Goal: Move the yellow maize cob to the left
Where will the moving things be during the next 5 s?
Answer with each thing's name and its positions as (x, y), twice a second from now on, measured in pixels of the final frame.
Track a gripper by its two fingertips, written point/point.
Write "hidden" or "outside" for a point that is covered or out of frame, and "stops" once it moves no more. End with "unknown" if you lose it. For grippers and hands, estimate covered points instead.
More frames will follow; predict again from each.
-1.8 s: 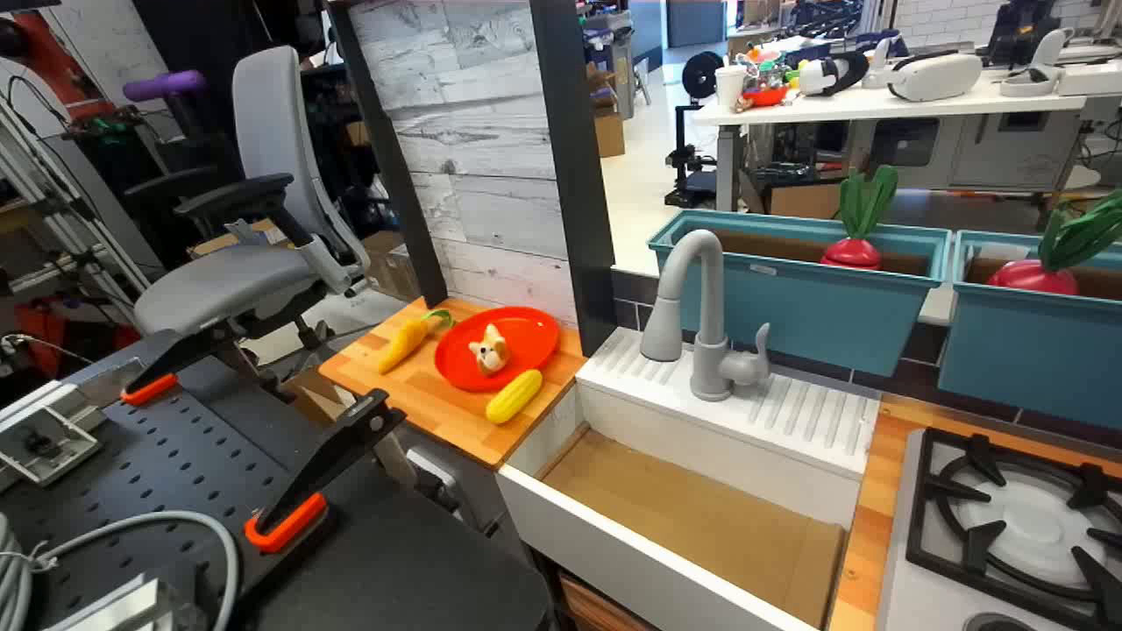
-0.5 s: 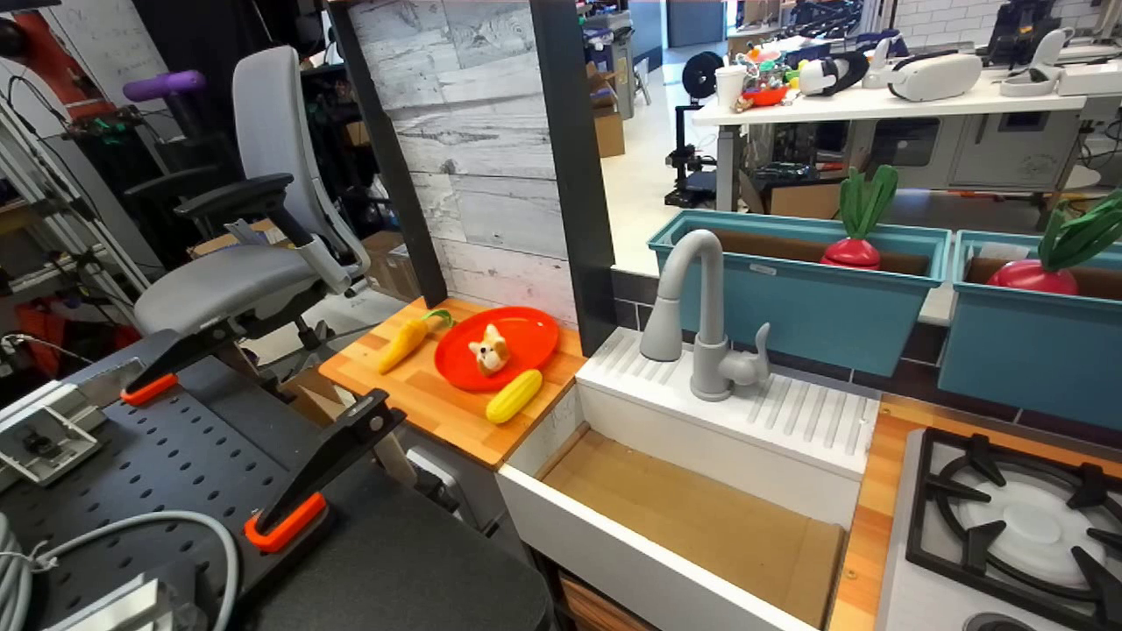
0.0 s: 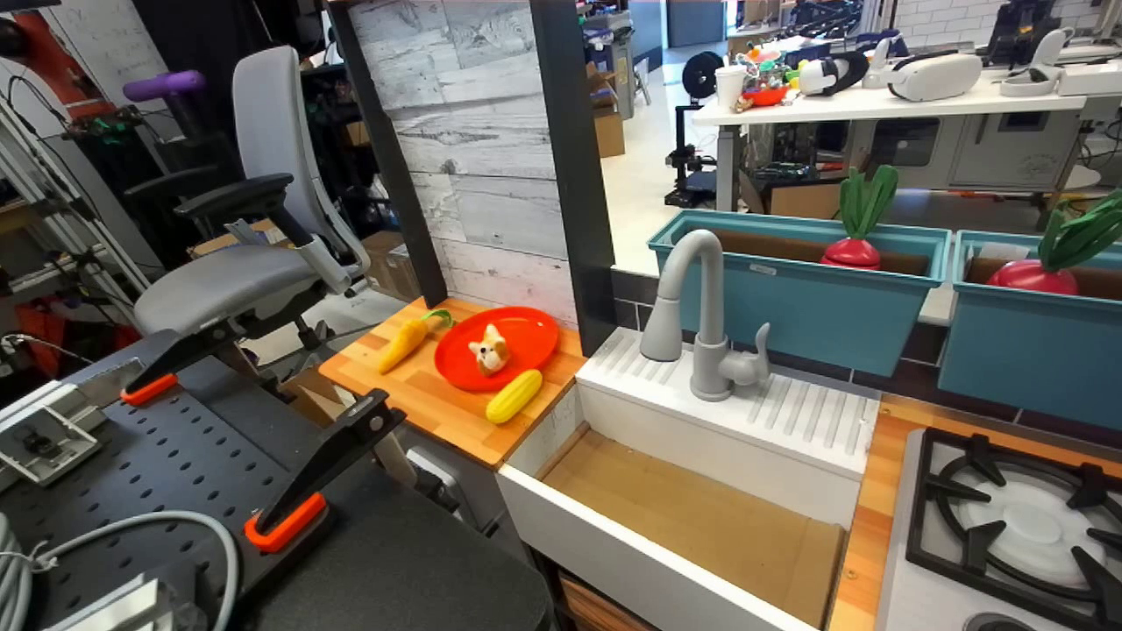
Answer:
gripper: outside outside outside/(244, 9) (400, 115)/(339, 115) (460, 220)/(400, 209) (480, 297)/(422, 279) (498, 344)/(443, 323) (516, 386)/(464, 362) (527, 409)/(476, 386) (537, 415)/(486, 392) (538, 414)/(498, 397)

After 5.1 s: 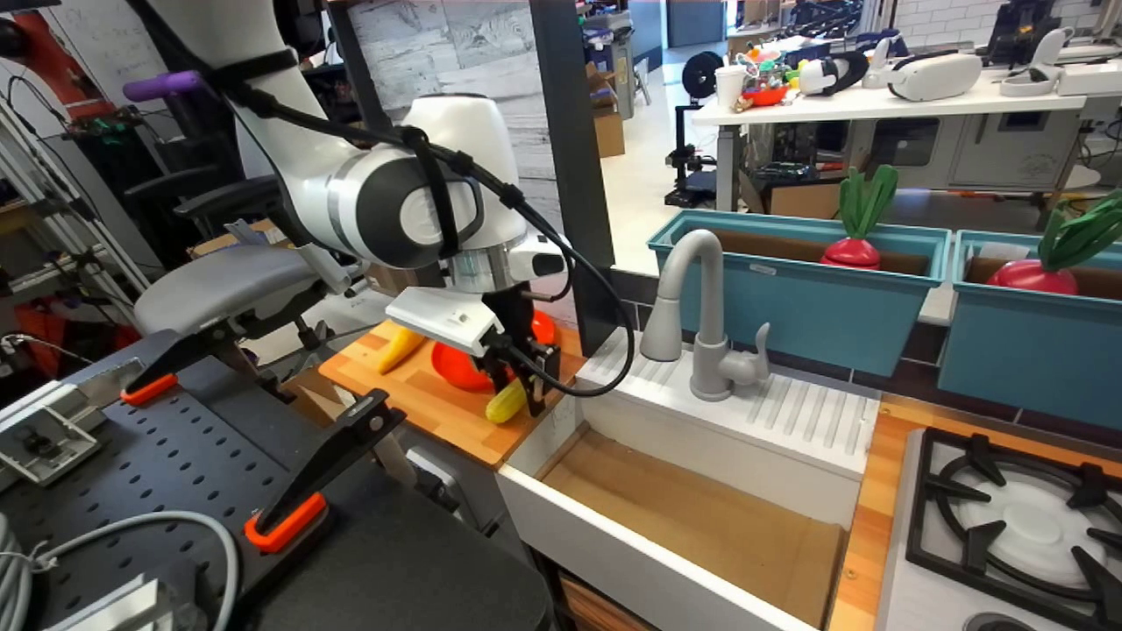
yellow maize cob: (514, 396) (519, 391) (498, 368) (445, 330) (393, 307) (375, 311) (394, 326) (405, 333) (415, 341) stops
white and brown plush toy: hidden hidden hidden (486, 349) (486, 349) (486, 349) (486, 349) (470, 346) (453, 343) (446, 348) (445, 356)
gripper: (536, 412)/(504, 398) (533, 403)/(517, 396) (508, 378)/(494, 373) (460, 331)/(446, 327) (405, 315)/(391, 312) (384, 320)/(370, 318) (404, 336)/(390, 333) (423, 345)/(410, 343) (428, 350)/(415, 348) (432, 350)/(406, 346) (441, 346)/(394, 337)

